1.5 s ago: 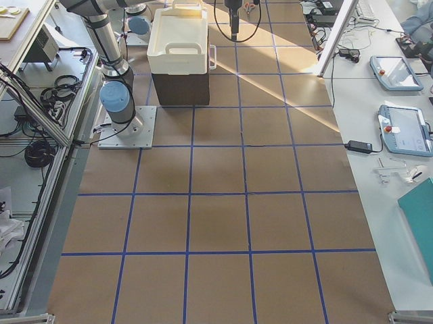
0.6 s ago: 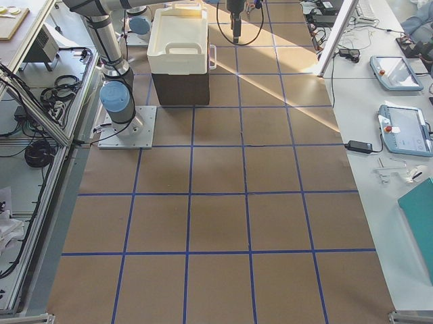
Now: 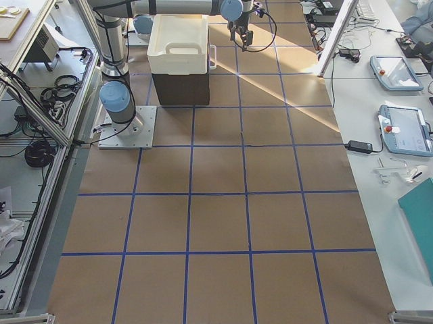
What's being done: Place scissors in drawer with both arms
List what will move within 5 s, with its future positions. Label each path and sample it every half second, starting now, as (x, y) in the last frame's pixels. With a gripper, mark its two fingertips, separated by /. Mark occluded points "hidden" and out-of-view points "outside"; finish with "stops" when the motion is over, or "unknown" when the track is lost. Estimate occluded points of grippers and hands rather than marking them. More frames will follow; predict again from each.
robot's left gripper: outside outside outside outside outside (254, 3)/(242, 4) (255, 8)/(243, 9) (254, 11)/(243, 11) (254, 12)/(243, 13) (253, 13)/(244, 13) (252, 13)/(247, 13)
robot's right gripper: (233, 41)/(243, 51) (222, 50)/(236, 59) (218, 53)/(234, 59) (216, 56)/(232, 61) (215, 56)/(231, 61) (214, 56)/(230, 60) (214, 57)/(230, 62) (213, 59)/(229, 63) (214, 60)/(230, 64) (216, 58)/(232, 62) (221, 59)/(237, 62)

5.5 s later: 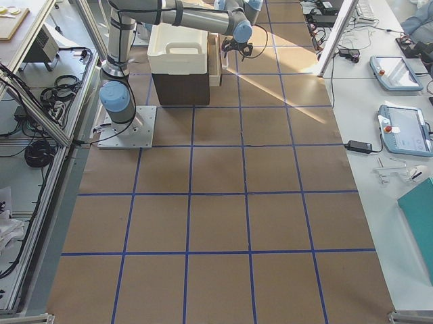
wooden drawer with white handle: (204, 61) (206, 61) (211, 61) (215, 61) (219, 61) (223, 62) (225, 62) stops
robot's left gripper: (254, 9)/(250, 10) (254, 8)/(250, 8) (254, 7)/(250, 7) (253, 6)/(248, 6) (252, 8)/(247, 8) (251, 8)/(246, 7) (250, 8)/(245, 8) (249, 7)/(244, 7) (247, 8)/(242, 8) (246, 8)/(241, 8) (244, 9)/(238, 9)
robot's right gripper: (225, 58)/(241, 61) (227, 58)/(243, 61) (232, 59)/(248, 62) (236, 59)/(252, 61) (241, 59)/(257, 62) (245, 60)/(261, 62) (247, 60)/(263, 62) (249, 60)/(265, 62) (249, 60)/(265, 62) (248, 54)/(265, 56) (246, 45)/(263, 49)

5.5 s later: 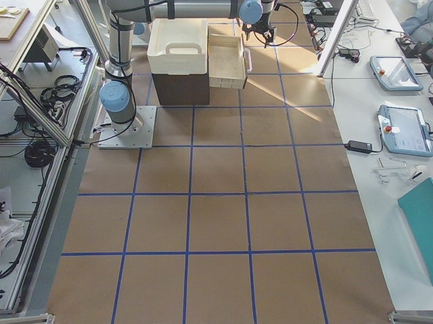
orange-handled scissors: hidden hidden (224, 40) (224, 44) (224, 51) (225, 56) stops
robot's left gripper: (240, 17)/(234, 17) (234, 27)/(228, 26) (227, 37)/(221, 37) (227, 47)/(221, 46) (227, 50)/(221, 49) (228, 49)/(221, 49) (232, 42)/(220, 43) (240, 24)/(230, 28) (244, 2)/(238, 9) outside outside
robot's right gripper: (248, 41)/(265, 48) (253, 39)/(265, 50) (251, 43)/(257, 56) (249, 45)/(253, 58) stops

